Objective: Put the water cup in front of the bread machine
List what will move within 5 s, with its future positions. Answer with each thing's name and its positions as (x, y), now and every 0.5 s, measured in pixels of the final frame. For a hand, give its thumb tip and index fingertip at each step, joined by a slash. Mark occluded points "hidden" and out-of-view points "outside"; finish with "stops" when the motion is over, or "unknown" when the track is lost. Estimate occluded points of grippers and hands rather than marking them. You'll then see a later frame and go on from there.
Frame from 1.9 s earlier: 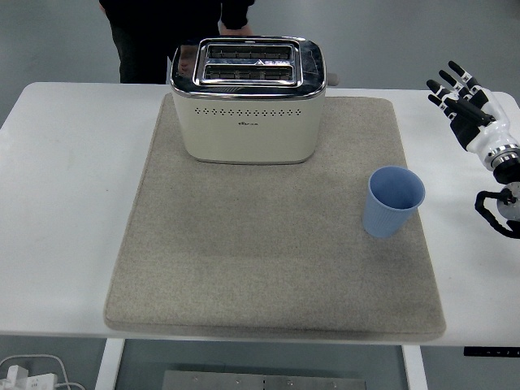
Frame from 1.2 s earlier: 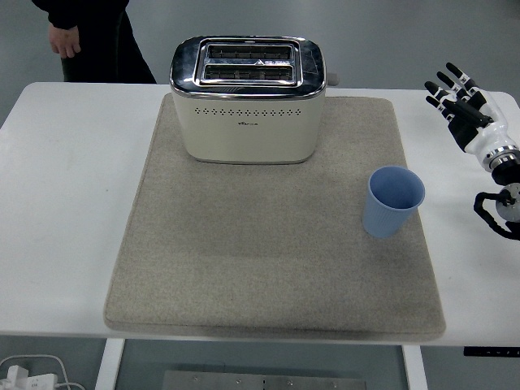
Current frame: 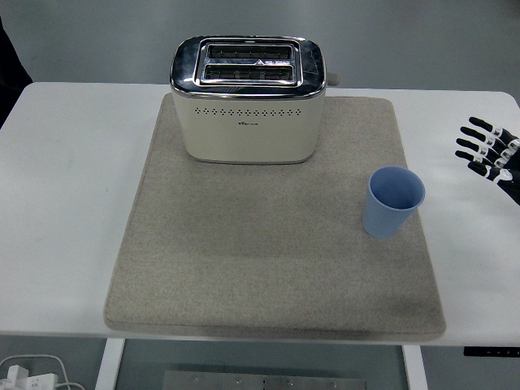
blue plastic cup: (392, 202) (392, 202) (392, 202) (392, 202) (392, 202) (392, 202) (391, 202) (386, 204) (383, 205) (380, 207) (371, 194)
black and white robot hand: (469, 165)/(470, 119) (458, 193)/(454, 145) (443, 213)/(440, 164) (426, 218)/(423, 167) (411, 217)/(410, 165) (400, 222)/(400, 167) (388, 220)/(389, 165) (374, 217)/(377, 163) (369, 217)/(372, 163) (365, 217)/(366, 166) (356, 202)/(357, 153)

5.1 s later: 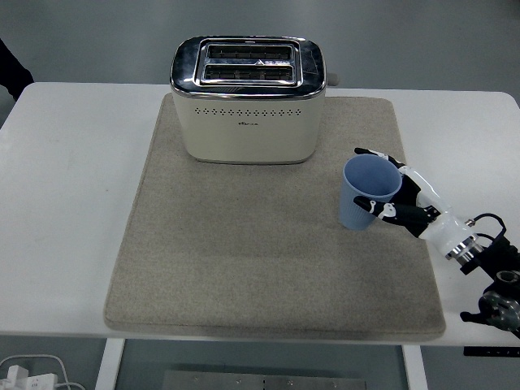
blue plastic cup: (369, 191) (337, 181) (298, 172) (273, 173) (253, 177) (244, 179) (246, 180) (248, 181) (250, 182) (256, 181) (262, 182)
black and white robot hand: (354, 199)/(355, 150) (322, 190)/(323, 141) (281, 181)/(282, 132) (256, 182)/(256, 133) (237, 187)/(236, 139) (227, 189)/(227, 142) (229, 189)/(230, 144) (231, 190)/(233, 143) (233, 192)/(237, 139) (247, 193)/(251, 138) (266, 194)/(270, 140)

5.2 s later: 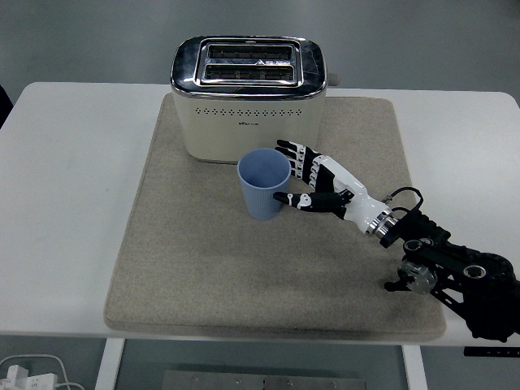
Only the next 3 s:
black and white robot hand: (273, 195)/(277, 141) (302, 192)/(304, 140) (346, 175)/(351, 127) (376, 144)/(387, 106) (387, 111)/(401, 82) (399, 98)/(399, 63) (388, 80)/(392, 47)

